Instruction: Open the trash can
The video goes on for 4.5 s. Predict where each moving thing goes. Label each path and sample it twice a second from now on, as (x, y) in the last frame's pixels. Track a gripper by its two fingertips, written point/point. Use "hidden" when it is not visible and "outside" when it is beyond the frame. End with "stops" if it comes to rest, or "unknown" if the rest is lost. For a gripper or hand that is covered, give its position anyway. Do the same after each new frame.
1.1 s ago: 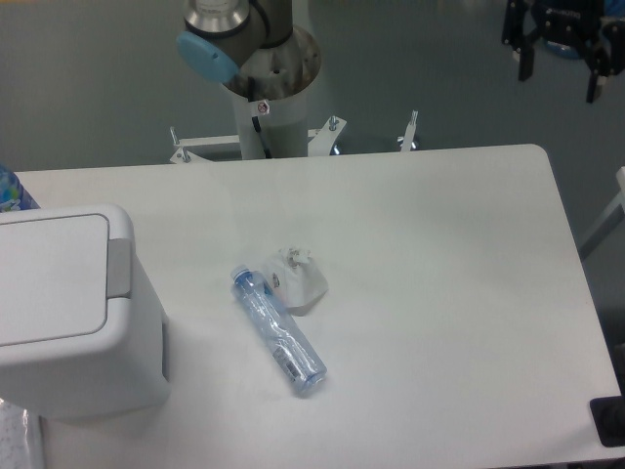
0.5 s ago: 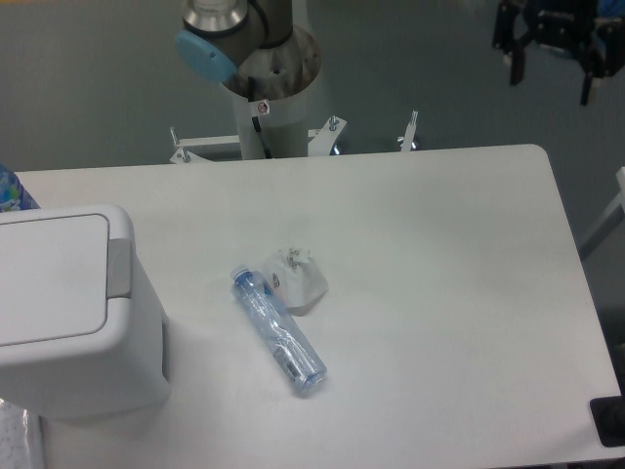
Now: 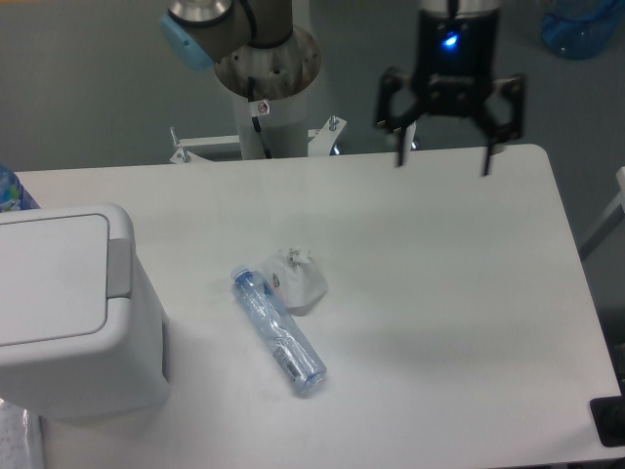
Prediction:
gripper: (466, 181)/(386, 173) (333, 216)/(254, 204) (240, 268)/(159, 250) (195, 290)/(118, 267) (183, 295)/(107, 271) (179, 298)/(104, 274) (180, 300)/(106, 276) (181, 300)/(107, 277) (182, 300)/(108, 277) (251, 290)/(167, 274)

